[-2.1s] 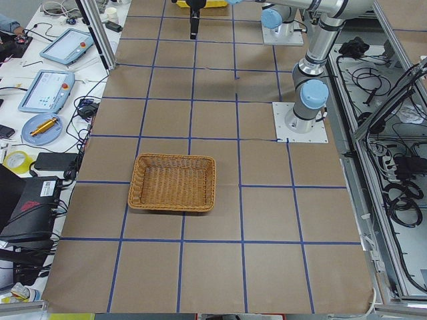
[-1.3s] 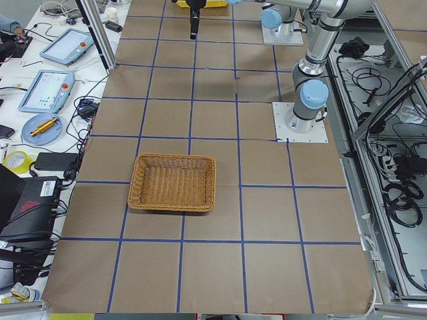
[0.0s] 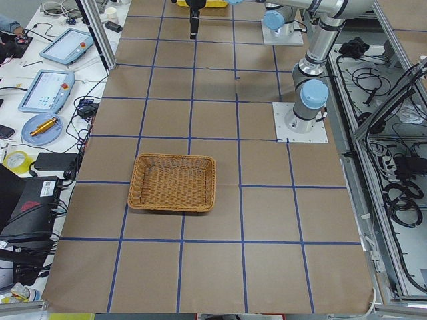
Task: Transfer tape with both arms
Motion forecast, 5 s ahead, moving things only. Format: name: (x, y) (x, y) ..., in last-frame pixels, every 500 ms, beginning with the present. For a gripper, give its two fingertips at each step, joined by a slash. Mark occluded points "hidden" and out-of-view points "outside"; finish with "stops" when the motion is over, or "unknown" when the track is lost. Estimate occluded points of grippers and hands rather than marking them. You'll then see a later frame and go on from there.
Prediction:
yellow tape roll: hidden hidden (184, 29) (187, 44) (191, 59) (192, 64) stops
robot's left gripper: (193, 40)/(193, 26) (193, 40)/(193, 26) (193, 40)/(193, 27) (193, 42)/(193, 28) (192, 43)/(192, 29) (194, 44)/(193, 31) (195, 48)/(195, 35) (194, 58)/(194, 45) (194, 64)/(195, 52) (193, 69)/(194, 59) (193, 75)/(194, 66)
robot's right gripper: outside outside (178, 36)/(180, 35) (181, 58)/(184, 56) (184, 64)/(187, 62) (184, 66)/(189, 64) (179, 51)/(190, 45) (184, 6)/outside outside outside outside

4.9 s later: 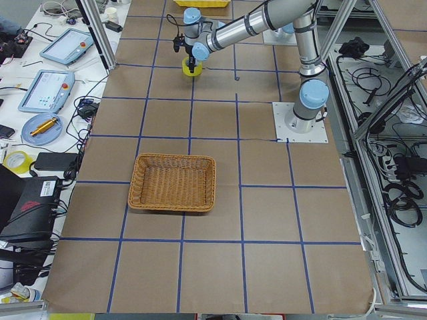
yellow tape roll: (192, 66) (188, 67) (184, 68) (180, 91) (178, 137) (179, 156) (179, 169) (179, 181) stops
robot's left gripper: (193, 74)/(194, 64) (193, 73)/(193, 70) (186, 74)/(187, 71) (172, 92)/(173, 89) (173, 146)/(174, 142) (174, 183)/(176, 179) (174, 189)/(178, 179) (164, 146)/(173, 130) (173, 81)/(180, 67) (195, 46)/(195, 32) (198, 46)/(197, 33)

